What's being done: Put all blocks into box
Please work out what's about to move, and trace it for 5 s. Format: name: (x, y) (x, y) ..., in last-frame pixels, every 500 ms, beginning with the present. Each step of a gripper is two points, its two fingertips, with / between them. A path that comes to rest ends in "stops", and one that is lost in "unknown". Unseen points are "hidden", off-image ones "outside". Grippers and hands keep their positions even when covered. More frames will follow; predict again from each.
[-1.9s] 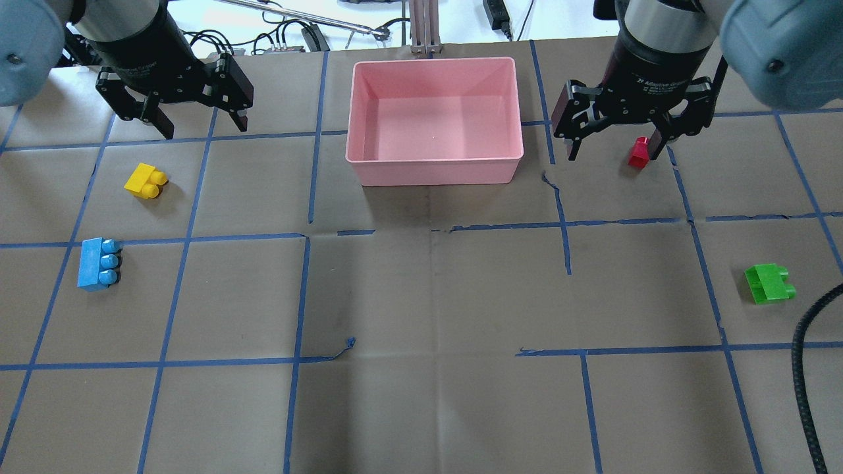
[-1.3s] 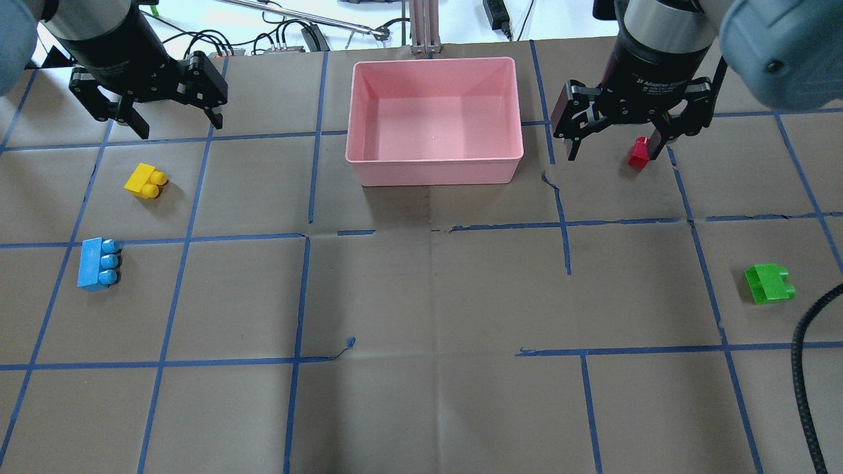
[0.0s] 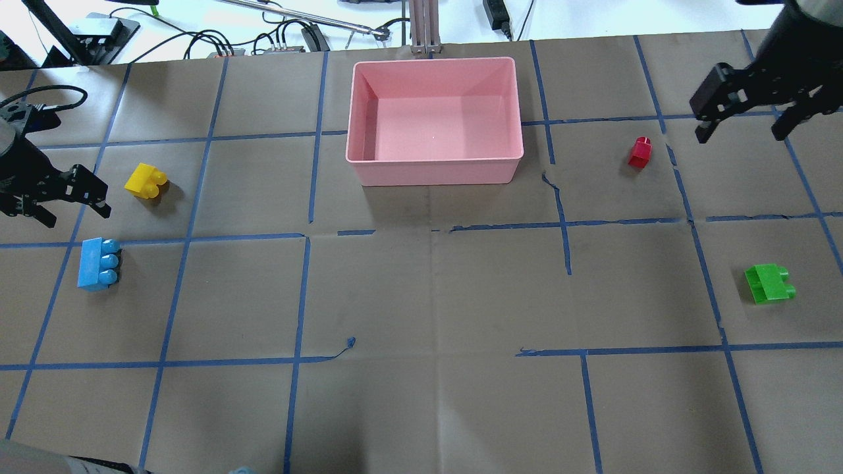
blue block: (99, 263) (99, 263) (99, 263) (99, 263) (99, 263) (102, 249) (130, 208) (229, 122) (330, 94) (376, 109) (387, 133)
green block: (771, 283) (771, 283) (771, 283) (771, 283) (771, 283) (771, 283) (771, 283) (771, 283) (788, 252) (794, 182) (755, 110)
robot's left gripper: (56, 223)/(107, 214) (55, 254)/(104, 249) (66, 266)/(112, 262) (74, 270)/(118, 266) (78, 272)/(121, 268) (90, 272)/(118, 270) (114, 219)/(143, 222) (216, 127)/(244, 136) (330, 91)/(356, 104) (361, 96)/(391, 113) (290, 71)/(331, 88)
robot's right gripper: (701, 139)/(772, 137) (795, 162)/outside (794, 205)/outside (768, 244)/(822, 239) (748, 273)/(798, 270) (746, 280)/(795, 278) (743, 291)/(791, 288) (747, 291)/(786, 289) (764, 269)/(798, 267) (783, 187)/(819, 182) (737, 111)/(775, 105)

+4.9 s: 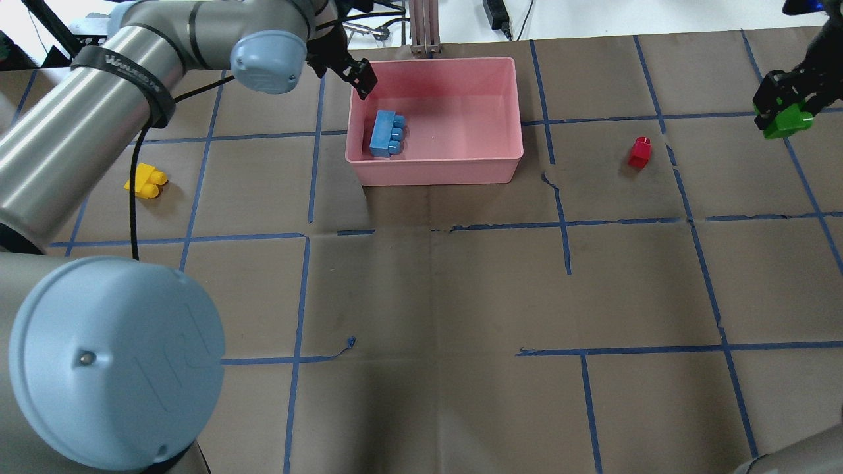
yellow block: (146, 182) (146, 182) (146, 182) (146, 182) (146, 182) (158, 168) (170, 153) (182, 138) (269, 104) (352, 81) (404, 99)
green block: (788, 118) (647, 82) (516, 91) (486, 111) (468, 138) stops
robot's left gripper: (320, 76)/(360, 96) (178, 91)/(221, 102) (107, 146)/(148, 157) (111, 176)/(146, 190) (123, 182)/(155, 197) (128, 184)/(158, 198) (133, 182)/(156, 191) (171, 150)/(197, 155) (268, 93)/(296, 93) (348, 89)/(376, 83) (376, 98)/(411, 89)
robot's right gripper: (757, 126)/(795, 120) (621, 90)/(660, 84) (497, 98)/(532, 97) (469, 118)/(499, 117) (450, 115)/(495, 116) (481, 89)/(531, 90) (573, 75)/(623, 74) (620, 101)/(667, 105) (629, 126)/(676, 133) (627, 141)/(667, 148) (632, 147)/(655, 151)

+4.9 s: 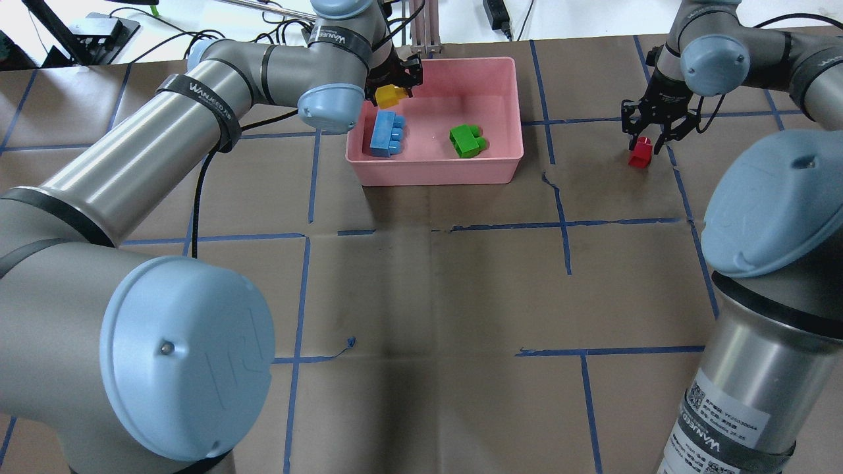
yellow block: (390, 93) (449, 118) stops
red block: (639, 153) (645, 141) (646, 89) (583, 66) (529, 72) (502, 87) (482, 97) stops
robot's left gripper: (375, 99)/(406, 91) (367, 92)/(414, 82) (325, 77)/(380, 72) (257, 94)/(321, 91) (216, 142)/(284, 138) (199, 164)/(269, 159) (201, 149)/(270, 143) (202, 142)/(270, 136) (197, 144)/(266, 138) (200, 146)/(269, 141) (205, 147)/(272, 142)
robot's right gripper: (630, 147)/(658, 151) (638, 136)/(655, 139) (645, 81)/(663, 84) (583, 54)/(602, 56) (479, 80)/(497, 82) (458, 88)/(488, 91) (465, 61)/(514, 64) (542, 63)/(602, 64) (580, 101)/(649, 99) (569, 153)/(638, 152) (564, 147)/(633, 146)

